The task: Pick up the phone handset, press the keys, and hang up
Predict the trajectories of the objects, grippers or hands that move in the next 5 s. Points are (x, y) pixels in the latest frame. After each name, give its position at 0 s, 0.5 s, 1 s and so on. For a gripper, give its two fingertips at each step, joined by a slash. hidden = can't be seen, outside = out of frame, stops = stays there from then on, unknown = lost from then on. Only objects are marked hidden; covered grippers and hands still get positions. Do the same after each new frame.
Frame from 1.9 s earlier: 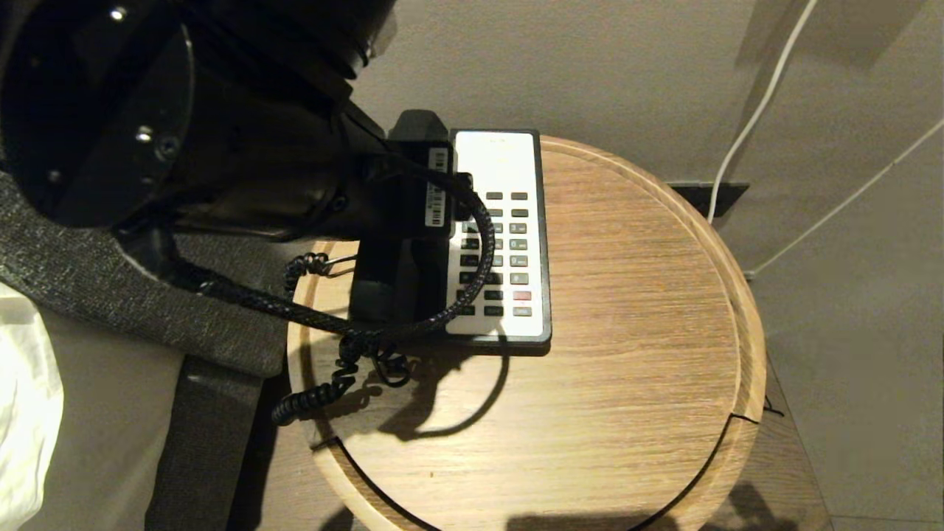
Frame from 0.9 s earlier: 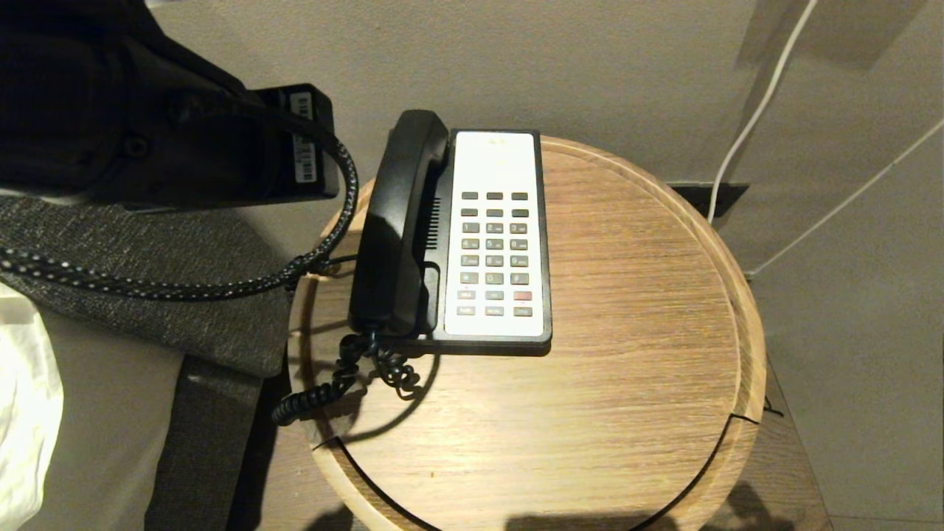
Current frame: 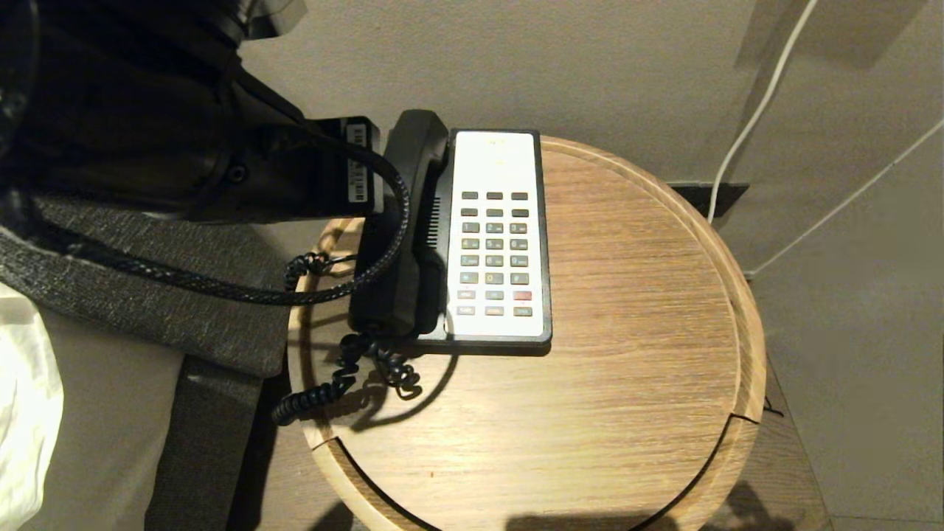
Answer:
robot's left gripper: (352, 199)/(357, 198) (368, 198)/(372, 198) (375, 205)/(379, 205) (309, 202)/(314, 201) (171, 170)/(176, 168) (76, 167)/(80, 165) (51, 189)/(55, 187) (48, 193)/(51, 191) (50, 201)/(54, 198) (51, 209)/(55, 207) (46, 218)/(50, 216)
robot's right gripper: outside outside outside outside (720, 354)/(721, 354) (567, 278)/(569, 278) (519, 275)/(522, 275) (512, 281)/(515, 281) (523, 286)/(525, 286) (520, 290)/(522, 290) (514, 295)/(517, 295)

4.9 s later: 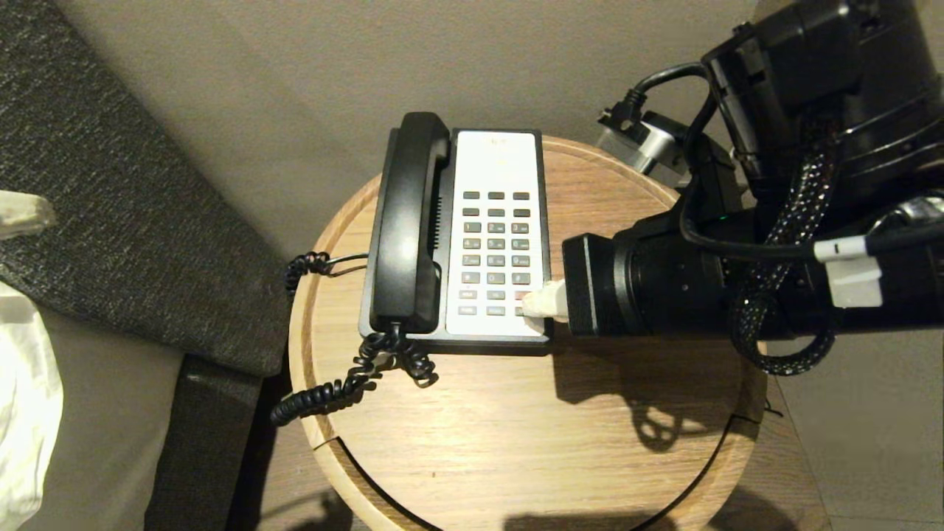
robot's left gripper: (47, 218)/(51, 216) (45, 218)/(49, 216) (33, 223)/(37, 221) outside outside outside outside outside outside outside outside
robot's right gripper: (516, 295)/(518, 295) (512, 297)/(514, 297) (523, 285)/(526, 285) (645, 261)/(647, 262) outside outside outside outside outside outside outside

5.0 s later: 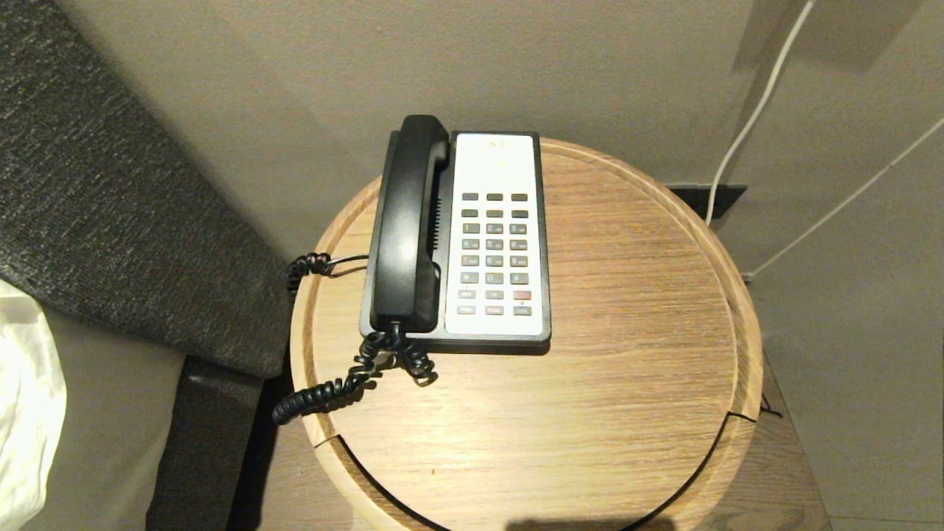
black phone handset: (409, 223) (409, 223) (409, 223) (409, 223) (409, 223) (409, 223) (411, 225) (418, 232) (424, 244) (431, 257) (437, 271)

